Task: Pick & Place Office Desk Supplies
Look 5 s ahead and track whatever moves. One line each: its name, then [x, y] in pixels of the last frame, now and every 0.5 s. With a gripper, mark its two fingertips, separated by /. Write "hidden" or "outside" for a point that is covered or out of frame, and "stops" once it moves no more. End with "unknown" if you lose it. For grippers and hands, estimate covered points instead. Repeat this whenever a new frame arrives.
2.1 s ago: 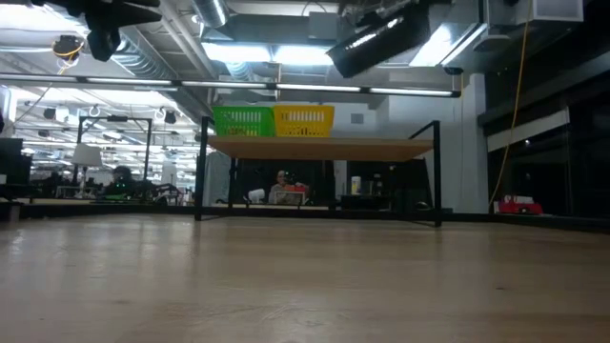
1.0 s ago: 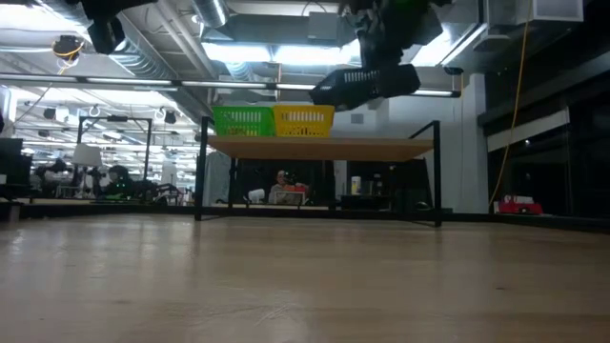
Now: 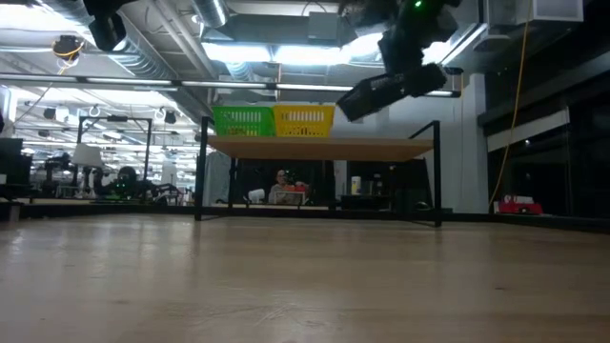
black plastic basket: [376, 95] [384, 86] [381, 40] [324, 32] [335, 98] [367, 181] [405, 219] [405, 219] [405, 219] [404, 219] [394, 220]
right gripper: [396, 84]/[402, 86] [404, 74]/[409, 76] [411, 28]/[417, 30] [375, 11]/[383, 13] [458, 59]/[470, 61] [574, 121]/[591, 124] outside outside outside [373, 174]/[399, 176] [371, 179]/[386, 181]

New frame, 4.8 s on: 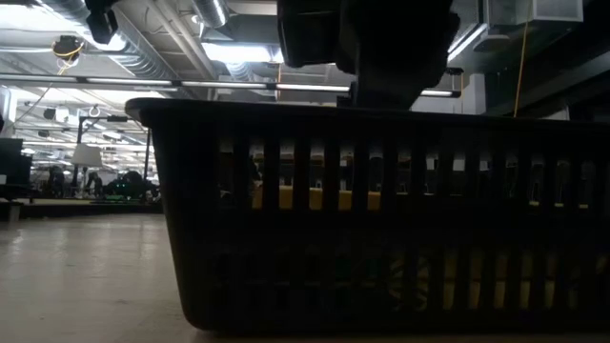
black plastic basket: [403, 219] [381, 221] [381, 221] [381, 201] [301, 76] [323, 41] [366, 44] [369, 79] [373, 114] [376, 123] [376, 122]
right gripper: [372, 181]/[391, 183] [370, 176]/[379, 178] [367, 176]/[377, 178] [372, 169]/[382, 171] [353, 60]/[363, 62] [369, 30]/[377, 32] [391, 34]/[397, 37] [393, 73]/[398, 75] [394, 111]/[400, 113] [396, 121]/[402, 122] [396, 120]/[402, 121]

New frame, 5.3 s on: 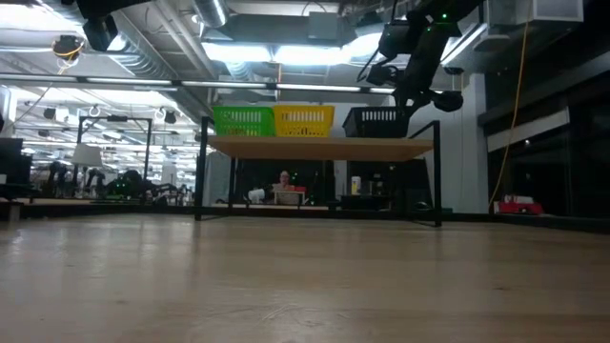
left gripper: outside outside outside outside outside outside outside outside outside [139, 49]/[129, 32] [140, 68]/[131, 51]
right gripper: [396, 120]/[402, 121] [390, 119]/[403, 124] [384, 116]/[404, 124] [379, 108]/[405, 114] outside outside outside outside outside outside [525, 66]/[535, 49]

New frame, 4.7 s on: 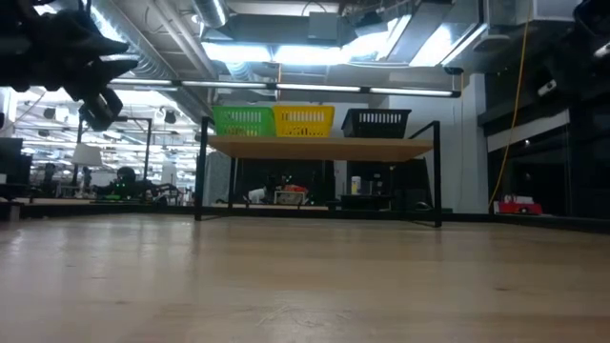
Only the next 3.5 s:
left gripper: [139, 64]/[130, 46] [141, 71]/[132, 55] [144, 87]/[132, 77] stops

